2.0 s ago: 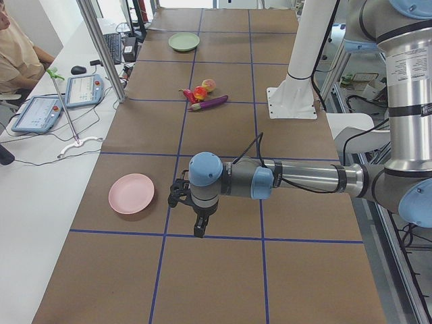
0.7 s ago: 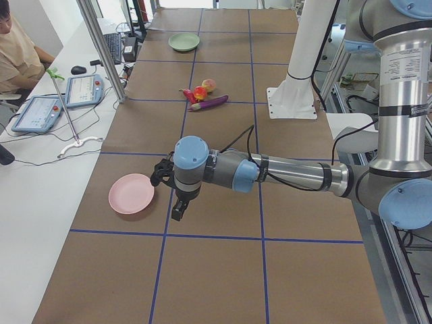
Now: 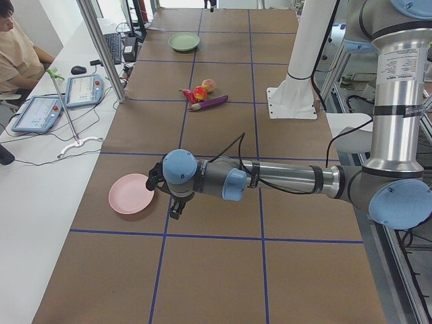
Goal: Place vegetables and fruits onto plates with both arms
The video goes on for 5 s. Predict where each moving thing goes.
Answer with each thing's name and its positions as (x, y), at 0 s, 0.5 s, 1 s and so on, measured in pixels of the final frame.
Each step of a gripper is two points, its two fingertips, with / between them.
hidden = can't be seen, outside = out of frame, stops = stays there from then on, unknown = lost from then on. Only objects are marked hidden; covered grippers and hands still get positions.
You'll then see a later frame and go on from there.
yellow-pink peach: (209, 85) (209, 85) (209, 85) (209, 85) (208, 85) (208, 85) (200, 76) (188, 61) (184, 50) (179, 39) (181, 39)
robot's right gripper: (212, 16)/(207, 13) (208, 37)/(203, 34) (210, 69)/(205, 63) (211, 83)/(205, 75) (213, 88)/(207, 79) (213, 91)/(207, 82) (210, 89)/(205, 82) (194, 68)/(190, 61) (183, 42)/(178, 37) stops

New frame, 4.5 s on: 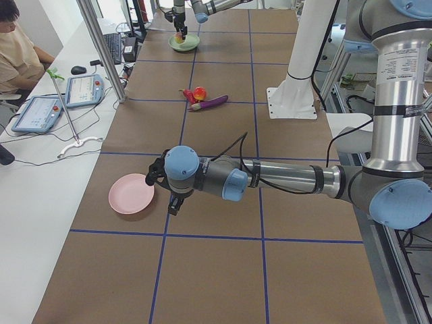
round red fruit: (200, 93) (200, 93) (200, 93) (200, 93) (200, 93) (201, 94) (196, 82) (189, 64) (181, 46) (180, 40) (183, 41)
robot's right gripper: (184, 42)/(180, 38) (182, 42)/(177, 36) (178, 55)/(175, 49) (183, 80)/(183, 73) (196, 97)/(195, 87) (201, 100)/(200, 91) (198, 96)/(196, 88) (182, 69)/(179, 63) (179, 47)/(175, 43) (187, 44)/(183, 40) (189, 42)/(186, 38)

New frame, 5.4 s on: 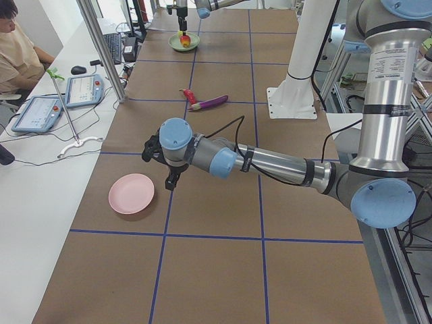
purple eggplant: (209, 103) (209, 103) (209, 103) (209, 103) (209, 103) (201, 100) (193, 98) (175, 117) (149, 151) (130, 180) (128, 199)
robot's left gripper: (173, 184)/(183, 163) (171, 147)/(177, 129) (183, 117)/(185, 103) (200, 103)/(198, 92) (209, 107)/(206, 97) (209, 107)/(207, 100) (202, 100)/(202, 96) (165, 114)/(167, 110) (127, 153)/(131, 148) (126, 184)/(131, 177) (124, 183)/(135, 169)
robot's right gripper: (185, 38)/(182, 34) (185, 23)/(183, 18) (198, 12)/(197, 7) (211, 10)/(210, 5) stops

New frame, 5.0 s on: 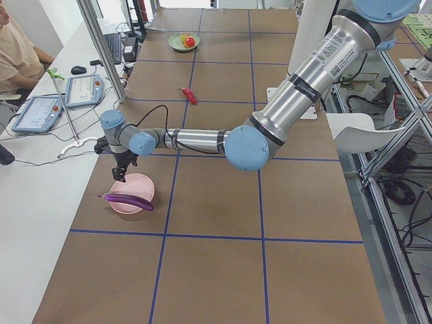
red chili pepper: (189, 95) (189, 95) (189, 95) (189, 95) (188, 95) (186, 96) (184, 96) (171, 109) (152, 131) (137, 154) (137, 177)
robot's left gripper: (125, 181)/(135, 167) (138, 146)/(147, 133) (164, 115)/(172, 104) (180, 100)/(188, 91) (184, 99)/(191, 90) (188, 101)/(195, 93) (188, 99)/(190, 96) (178, 99)/(180, 97) (154, 124)/(157, 122) (137, 158)/(140, 154) (132, 183)/(139, 175)

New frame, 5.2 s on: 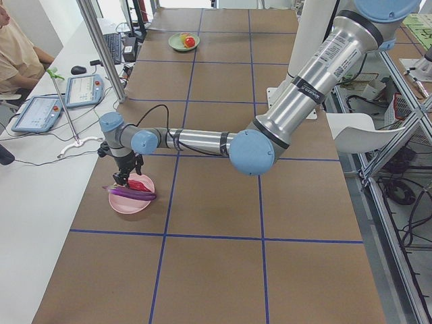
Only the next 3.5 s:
robot's left gripper: (129, 186)/(139, 176) (122, 184)/(135, 169) (135, 195)/(145, 176) (177, 208)/(184, 186) (198, 222)/(201, 199) (201, 229)/(204, 204) stops

